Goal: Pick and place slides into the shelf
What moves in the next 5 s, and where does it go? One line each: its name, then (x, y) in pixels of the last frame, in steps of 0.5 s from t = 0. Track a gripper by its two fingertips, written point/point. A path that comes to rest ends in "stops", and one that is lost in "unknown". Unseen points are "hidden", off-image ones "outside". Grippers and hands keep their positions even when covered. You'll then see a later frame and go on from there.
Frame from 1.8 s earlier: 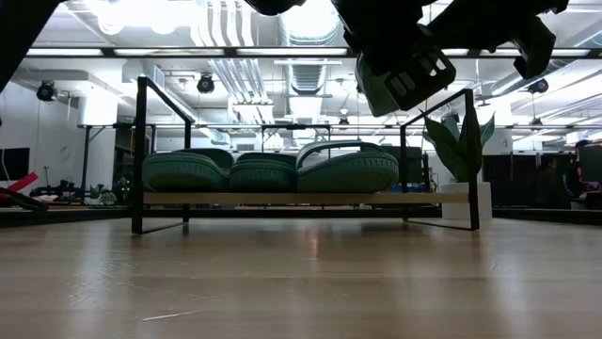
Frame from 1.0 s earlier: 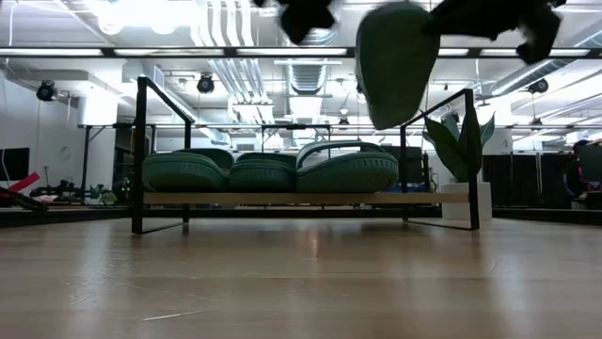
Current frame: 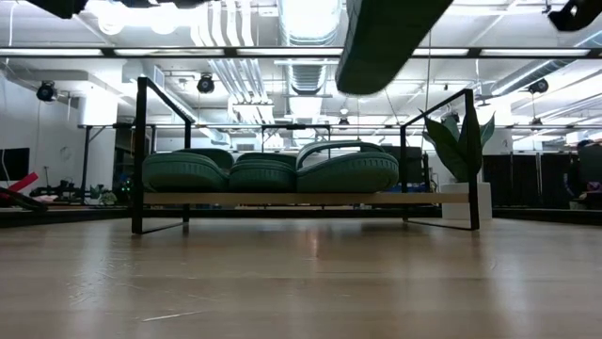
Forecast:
green slide sandal: (389, 14) (380, 10) (381, 12) (383, 10) (382, 12) (380, 18) (377, 24) (378, 24) (379, 25) (386, 36) (402, 64)
robot's left gripper: outside (305, 9)/(307, 20) (336, 33)/(339, 47) (341, 26)/(343, 34) (336, 33)/(337, 36) (318, 43)/(319, 46) (315, 46)/(315, 49) (313, 48)/(314, 51) (315, 48)/(315, 51) (298, 41)/(305, 55) (245, 40)/(249, 42)

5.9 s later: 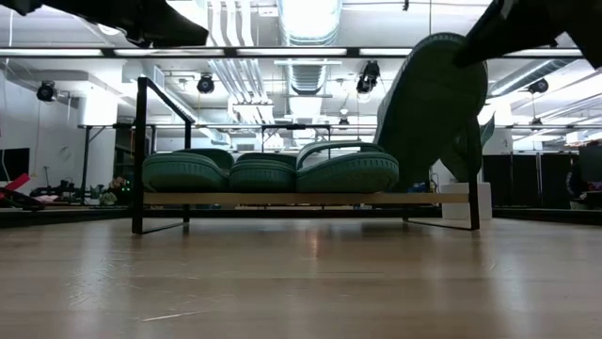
green slide sandal: (430, 115) (434, 129) (431, 137) (433, 152) (433, 159) (433, 167) stops
robot's left gripper: (202, 38)/(204, 32) (211, 43)/(213, 40) (212, 44)/(214, 41) (213, 46)/(215, 42) (214, 46)/(216, 42) (215, 42)/(216, 38) (216, 41)/(216, 35) (216, 37)/(216, 31) stops
robot's right gripper: (456, 57)/(456, 56) (461, 88)/(460, 86) (454, 101)/(454, 99) (459, 130)/(457, 122) (467, 163)/(460, 146) (462, 153)/(450, 134) (393, 27)/(390, 19) outside (401, 19)/(400, 20) (459, 27)/(459, 27) (490, 52)/(490, 52)

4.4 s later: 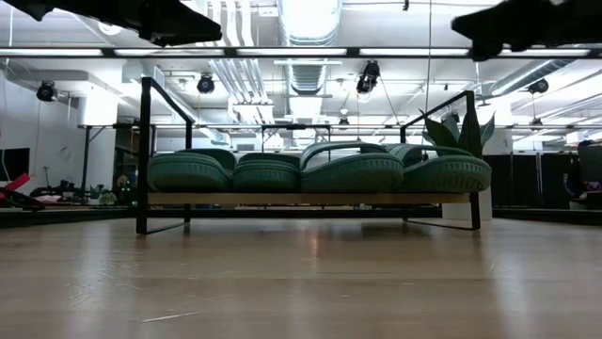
robot's left gripper: (218, 33)/(217, 28) (218, 35)/(218, 30) (221, 27)/(212, 12) outside (167, 28)/(166, 27) (132, 50)/(131, 49) (135, 86)/(134, 85) stops
robot's right gripper: (449, 25)/(449, 25) (488, 43)/(488, 43) (487, 75)/(487, 75) (487, 80)/(487, 80) (487, 93)/(487, 93) (486, 94)/(486, 94) (478, 85)/(478, 85) stops

